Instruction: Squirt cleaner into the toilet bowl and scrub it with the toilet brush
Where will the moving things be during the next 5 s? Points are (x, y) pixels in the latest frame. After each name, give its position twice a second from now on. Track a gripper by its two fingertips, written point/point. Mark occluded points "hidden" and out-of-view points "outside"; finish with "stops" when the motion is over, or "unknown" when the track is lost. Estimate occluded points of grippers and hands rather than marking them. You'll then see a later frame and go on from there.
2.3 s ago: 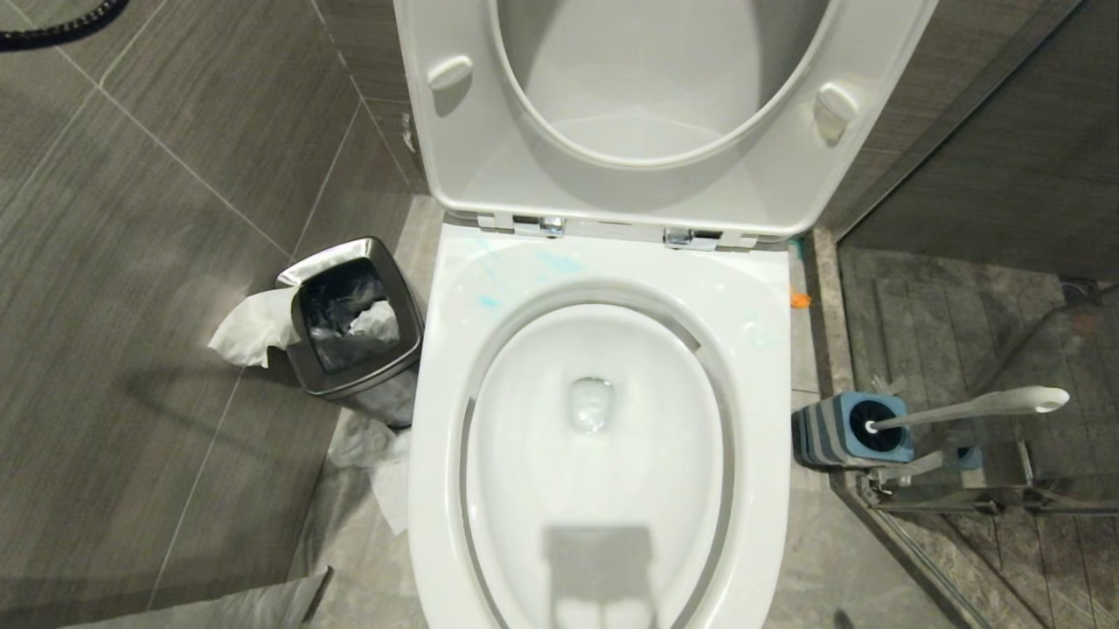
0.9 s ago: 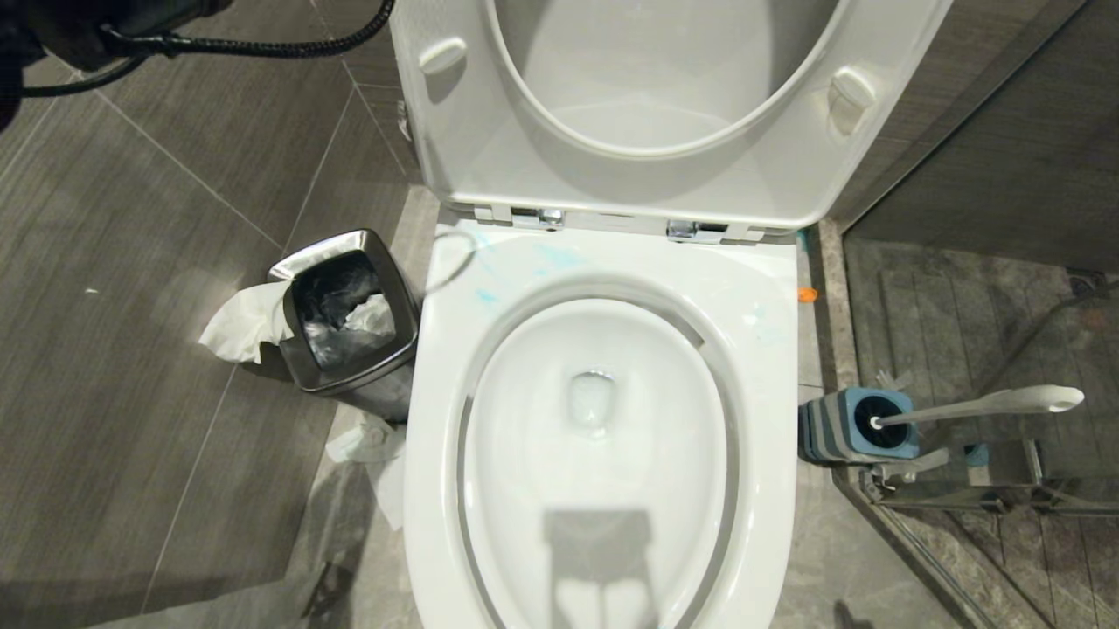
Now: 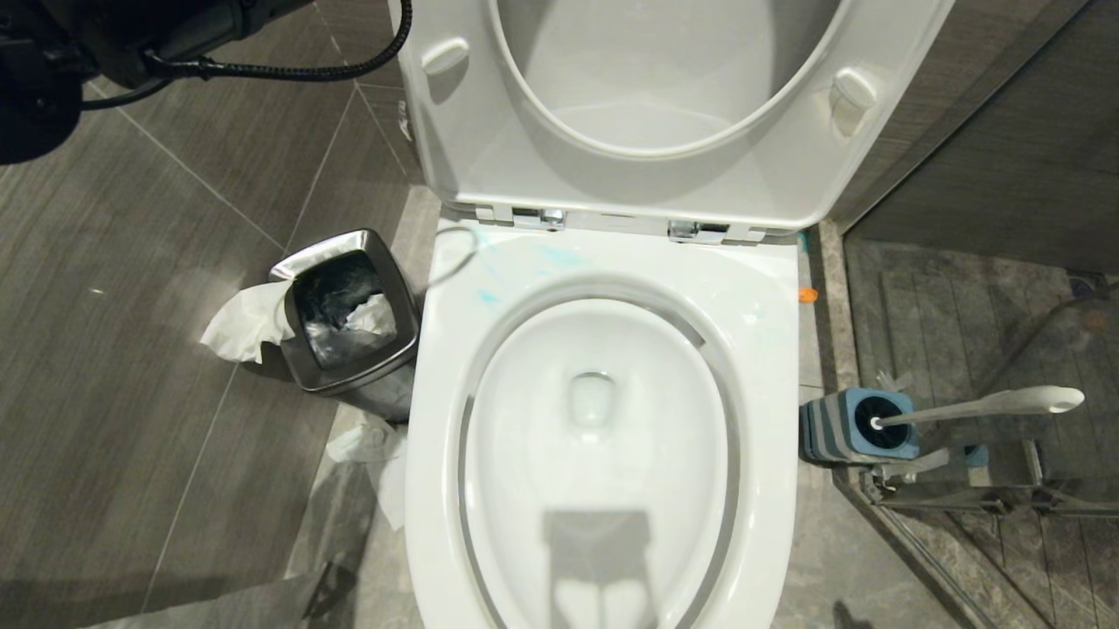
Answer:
white toilet lid: (659, 84) (663, 85) (672, 89) (692, 93) (696, 97) (689, 98) (658, 100) (685, 106) (680, 146) (645, 201) (627, 238)
white toilet seat ring: (659, 108) (663, 109) (672, 111) (692, 113) (692, 116) (674, 118) (621, 126) (672, 230) (677, 296) (637, 327) (620, 349)
robot's left gripper: outside outside outside (454, 10)/(456, 9) (440, 27)/(443, 25) (393, 25)/(396, 23) (316, 27)/(318, 26) (246, 38)/(247, 37) (210, 26)/(212, 25) outside outside

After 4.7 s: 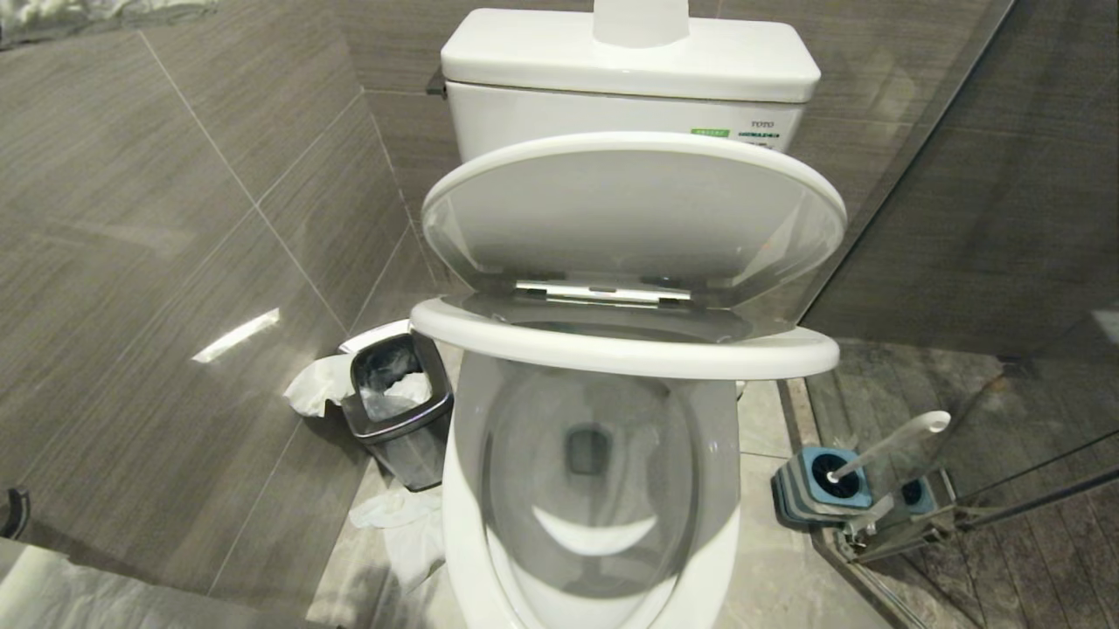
white toilet lid: (633, 220) (625, 247) (617, 274) (615, 288) (614, 300) (613, 310) (612, 322) (610, 347) (608, 396) (605, 427) (603, 443)
white toilet seat ring: (624, 337) (618, 354) (611, 372) (609, 384) (608, 396) (607, 407) (606, 417) (605, 424) (605, 433) (603, 443) (601, 455)
robot's left gripper: outside outside (338, 37)/(341, 37) (495, 7)/(499, 8) (571, 112)/(575, 114) (588, 183)/(591, 185) (637, 249)/(641, 251) (615, 328)/(618, 329) (617, 408)/(621, 409) (627, 485)/(630, 486) (628, 528)/(631, 529)

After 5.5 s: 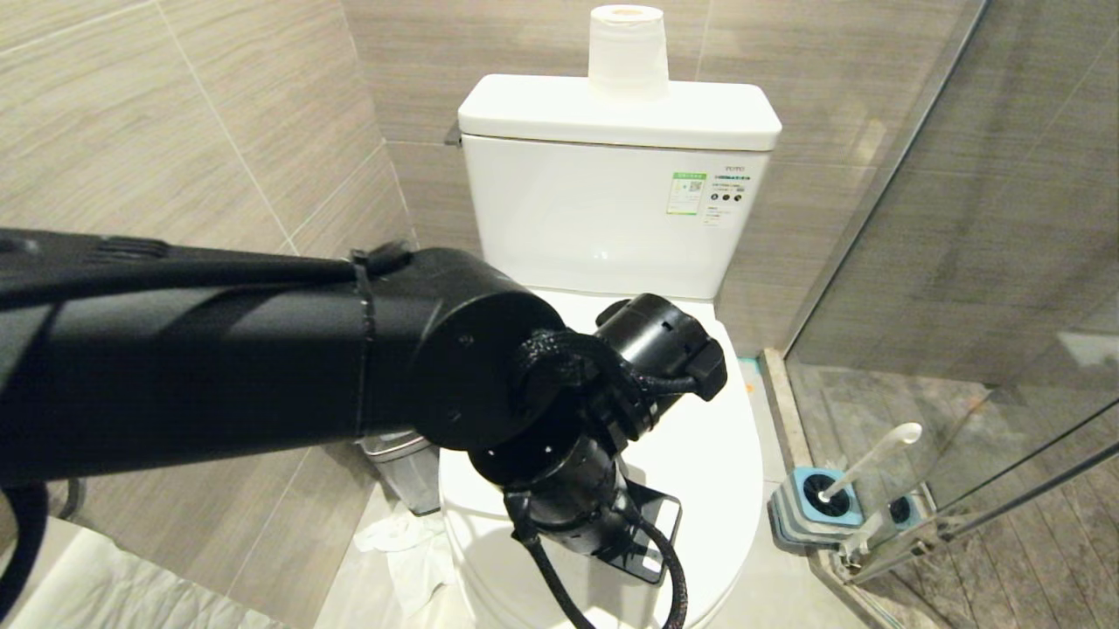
robot's left gripper: (618, 540)/(621, 541) (627, 544)/(629, 545) (626, 567)/(628, 568) (633, 567)/(635, 568) (633, 553)/(635, 554) (604, 443)/(607, 444) (492, 204)/(495, 203) outside outside outside outside

